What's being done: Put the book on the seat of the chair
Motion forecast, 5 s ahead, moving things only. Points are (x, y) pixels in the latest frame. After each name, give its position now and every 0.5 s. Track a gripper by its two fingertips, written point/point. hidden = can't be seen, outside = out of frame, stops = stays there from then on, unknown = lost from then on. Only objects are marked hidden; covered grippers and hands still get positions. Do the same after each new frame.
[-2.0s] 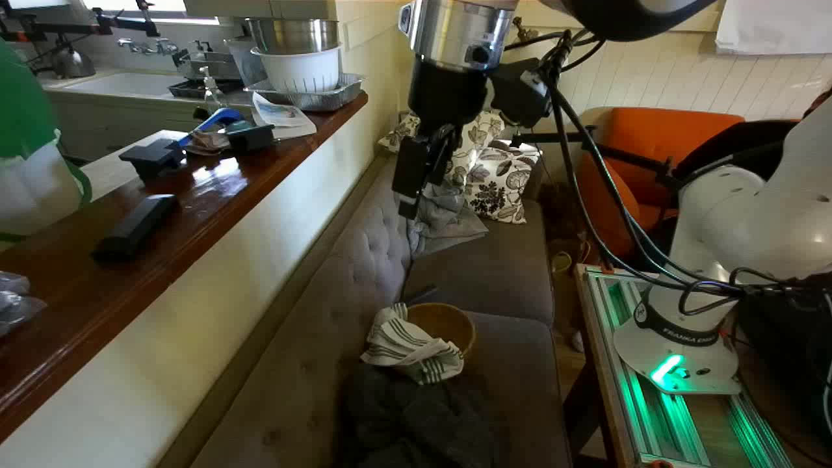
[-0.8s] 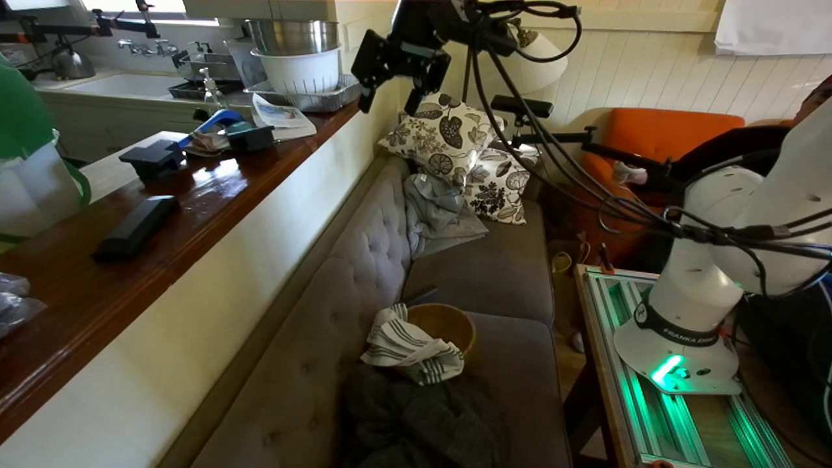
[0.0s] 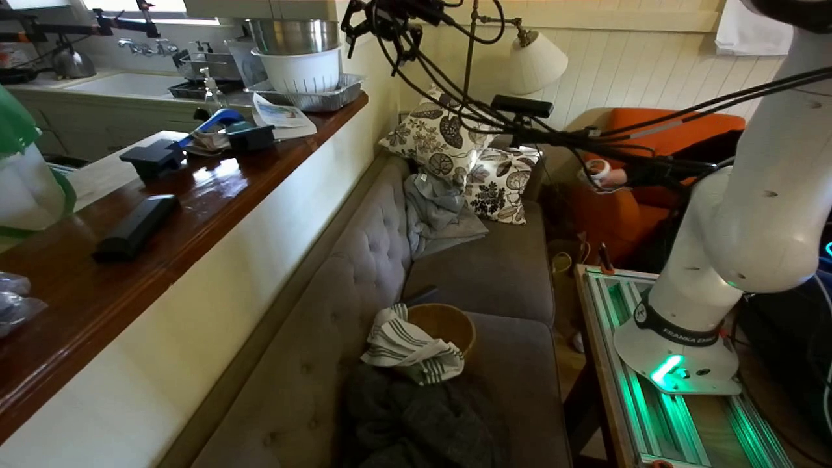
gripper: (391, 72)/(352, 55) (389, 71)/(350, 54) (362, 82)/(330, 54) (361, 92)/(332, 65) (354, 97)/(327, 69) (354, 108)/(328, 81) (354, 110)/(329, 83) (350, 125)/(327, 98) (342, 137)/(318, 111) (323, 136)/(301, 107) (319, 135)/(297, 108)

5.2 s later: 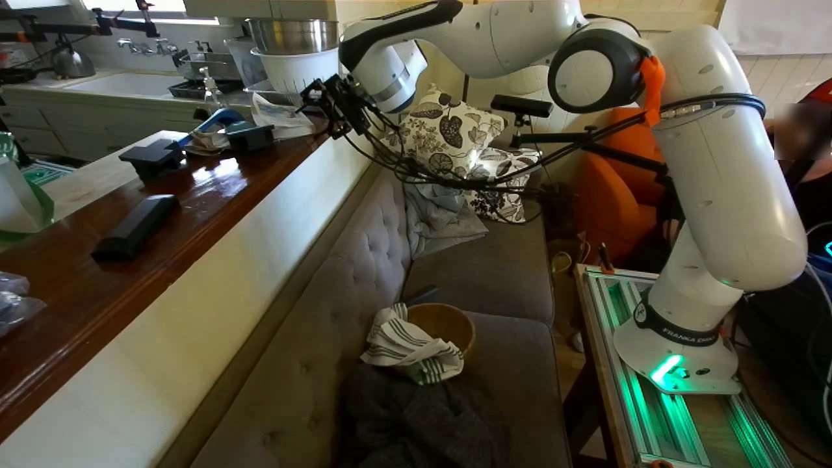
paperback fairy tale book: (282, 120) (285, 120) (287, 120) (302, 122) stops
gripper: (316, 135)/(298, 112) (315, 132)/(307, 121) (321, 125)/(313, 116) (348, 129)/(338, 116) (368, 147)/(346, 124) (346, 137)/(322, 109) (346, 129)/(325, 99) (354, 129)/(335, 101) (359, 137)/(340, 109) (357, 144)/(337, 117) (344, 145)/(323, 117)

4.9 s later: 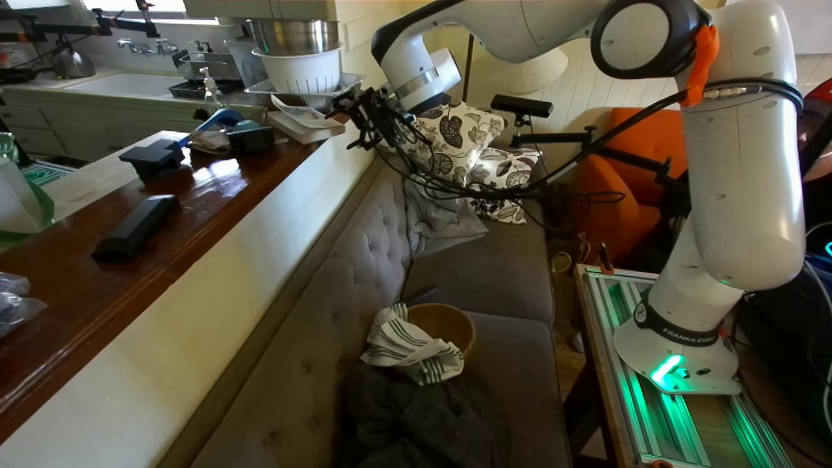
paperback fairy tale book: (306, 122) (302, 121) (299, 120) (295, 117) (276, 79) (288, 70) (337, 107) (387, 149) (407, 205) (409, 213) (398, 251)
gripper: (348, 146)/(328, 119) (336, 142)/(317, 116) (327, 134)/(320, 123) (323, 124)/(318, 115) (305, 81)/(300, 71) (322, 66)/(318, 54) (382, 67)/(379, 54) (415, 123)/(409, 113) (427, 173)/(419, 169) (423, 178)/(415, 174) (410, 210)/(403, 207)

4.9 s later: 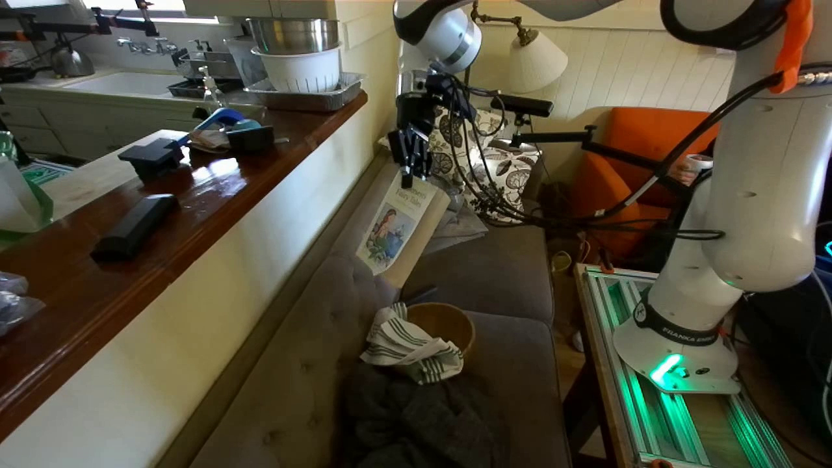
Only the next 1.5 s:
paperback fairy tale book: (402, 229) (387, 312) (392, 398) (419, 467)
gripper: (417, 192)/(410, 189) (399, 268)/(394, 269) (381, 321)/(378, 326) (365, 323)/(362, 328)

